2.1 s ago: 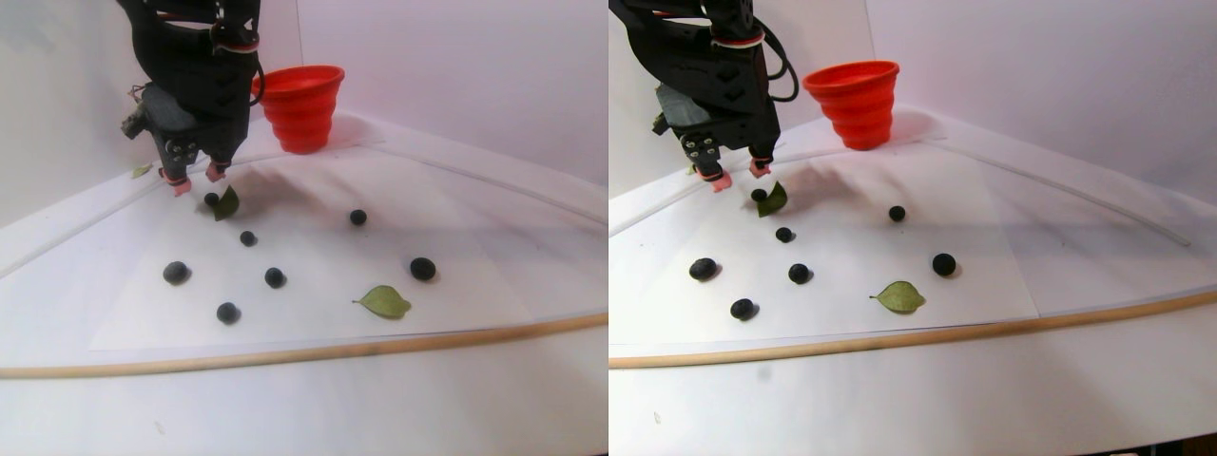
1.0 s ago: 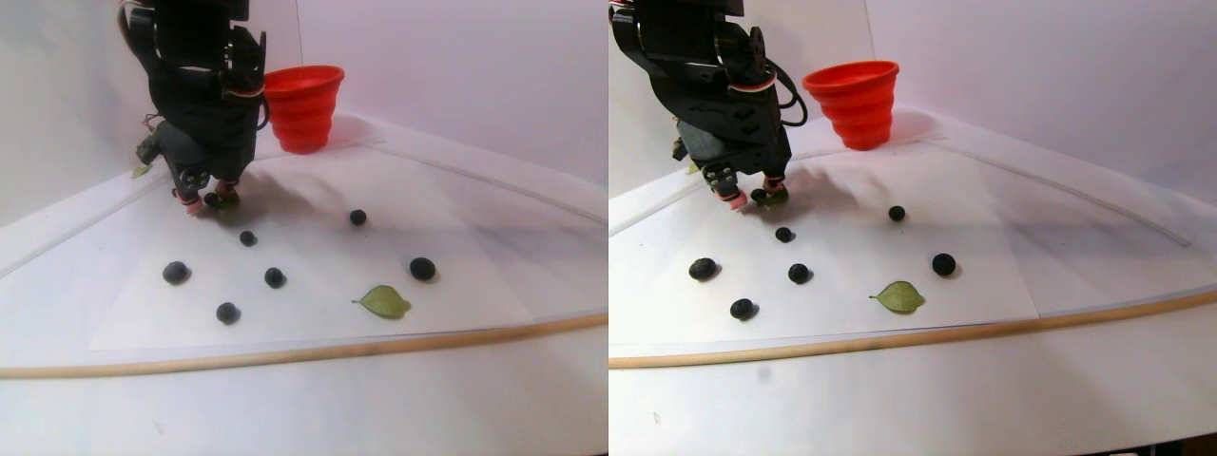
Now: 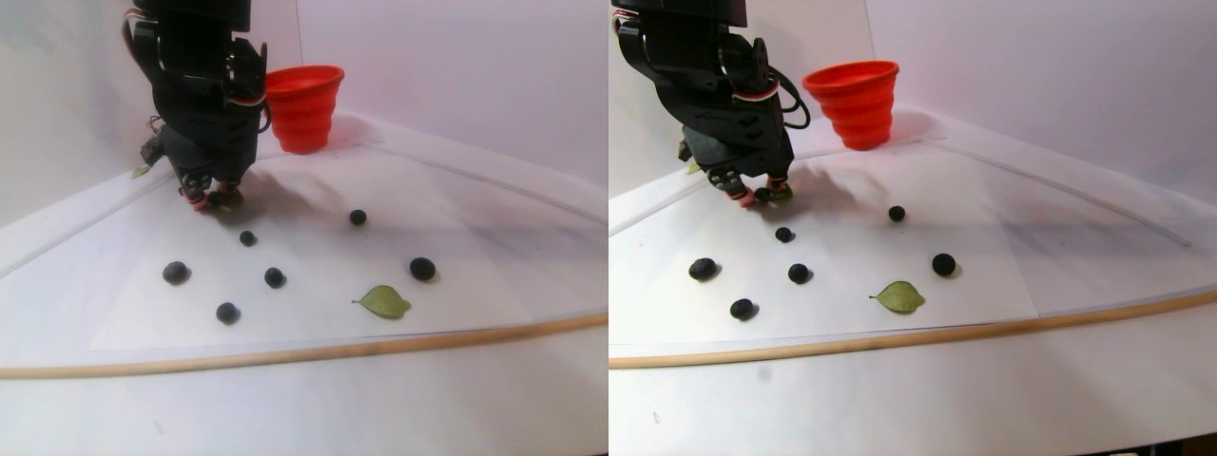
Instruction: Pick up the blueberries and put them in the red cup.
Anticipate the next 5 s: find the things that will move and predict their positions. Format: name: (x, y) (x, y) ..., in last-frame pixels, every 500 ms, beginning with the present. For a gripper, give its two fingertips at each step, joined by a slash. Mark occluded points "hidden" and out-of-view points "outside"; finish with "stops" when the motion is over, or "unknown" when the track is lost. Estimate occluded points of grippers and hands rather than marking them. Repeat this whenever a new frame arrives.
blueberry: (215, 198) (218, 192) (221, 185) (224, 169) (230, 144) (233, 126) (239, 111) (245, 95) (253, 74) (274, 59) hidden
gripper: (203, 205)/(228, 194) (207, 202)/(230, 189) (209, 196)/(233, 182) (210, 175)/(237, 166) (215, 150)/(244, 142) (218, 130)/(248, 124) (224, 114)/(254, 109) (230, 98)/(260, 94) (238, 78)/(268, 72) (261, 63)/(289, 57) (262, 72)/(293, 65)

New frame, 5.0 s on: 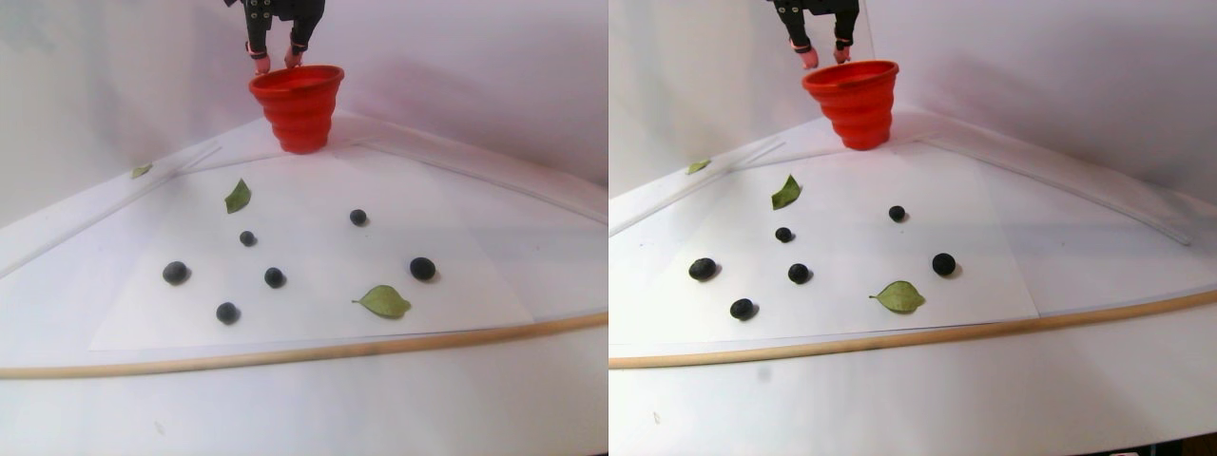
gripper: (262, 72)/(293, 65) (260, 69)/(293, 62) (264, 72)/(300, 63) (279, 76)/(315, 68) (300, 90)/(336, 82) (317, 116)/(355, 106) (330, 148)/(369, 137) (340, 174)/(380, 162) (350, 196)/(388, 182) (354, 207)/(392, 196) (346, 209)/(384, 199)

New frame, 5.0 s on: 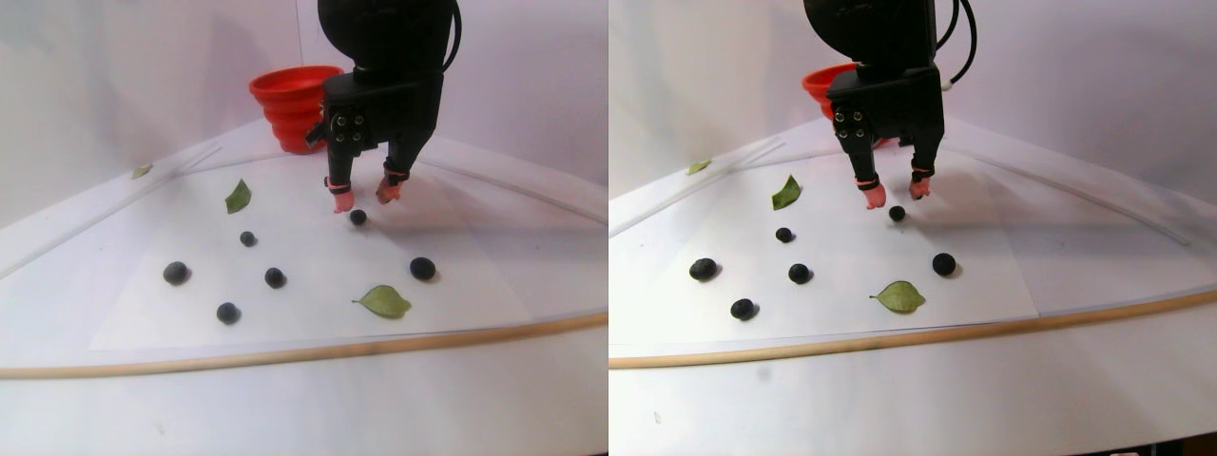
blueberry: (358, 217) (358, 217) (358, 217) (358, 217) (357, 217) (354, 218) (356, 215) (355, 203) (343, 180) (332, 157) (319, 132)
gripper: (346, 209)/(384, 199) (343, 214)/(381, 206) (340, 219)/(378, 212) (340, 223)/(378, 215) (340, 224)/(374, 219) (340, 224)/(371, 218) (340, 220)/(372, 214) (338, 208)/(372, 201) (326, 184)/(361, 177) (315, 160)/(349, 154) (303, 134)/(337, 129)

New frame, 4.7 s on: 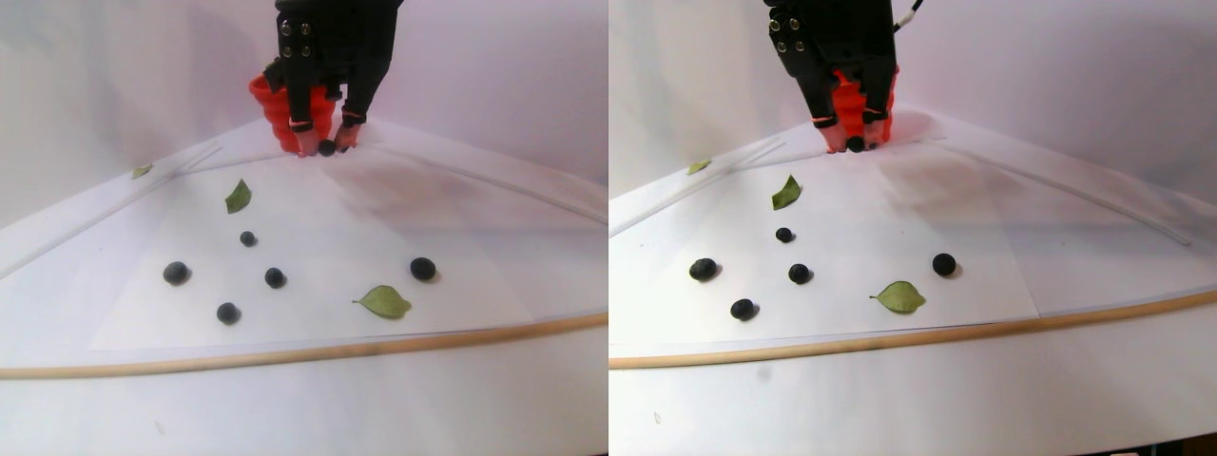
blueberry: (327, 148) (314, 122) (304, 98) (302, 83) (300, 68) hidden hidden hidden hidden hidden hidden
gripper: (310, 150)/(344, 144) (298, 123)/(332, 119) (289, 98)/(321, 96) (288, 84)/(318, 81) (287, 70)/(316, 66) (284, 67)/(314, 63) (280, 60)/(311, 54) (282, 63)/(315, 56) (297, 83)/(331, 75) (317, 106)/(356, 96) (340, 129)/(381, 118)

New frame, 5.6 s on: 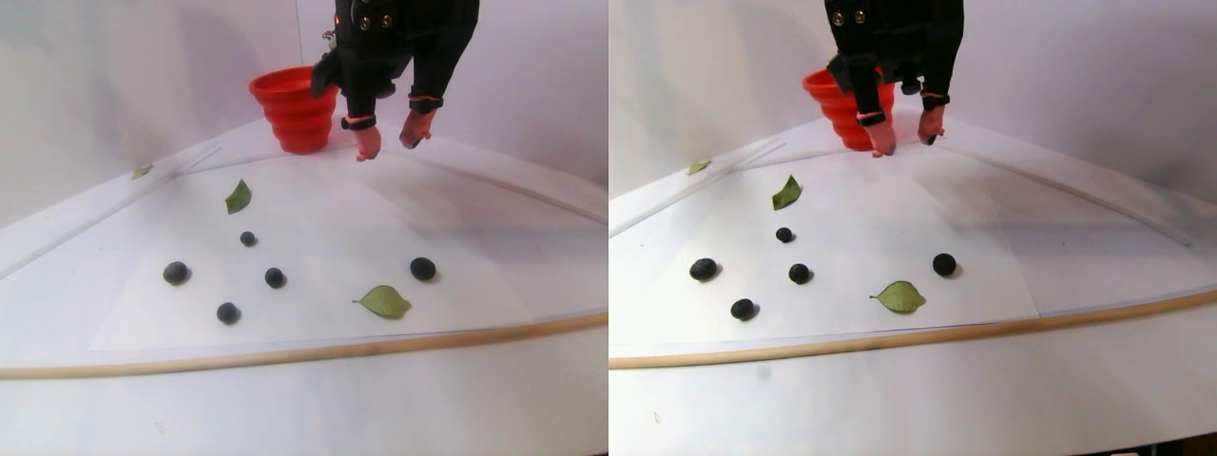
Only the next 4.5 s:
gripper: (367, 156)/(411, 144) (382, 191)/(426, 180) (388, 213)/(432, 201) (396, 230)/(439, 219) (399, 252)/(445, 240) (403, 274)/(451, 262) (400, 276)/(446, 266) (397, 277)/(441, 268) stops

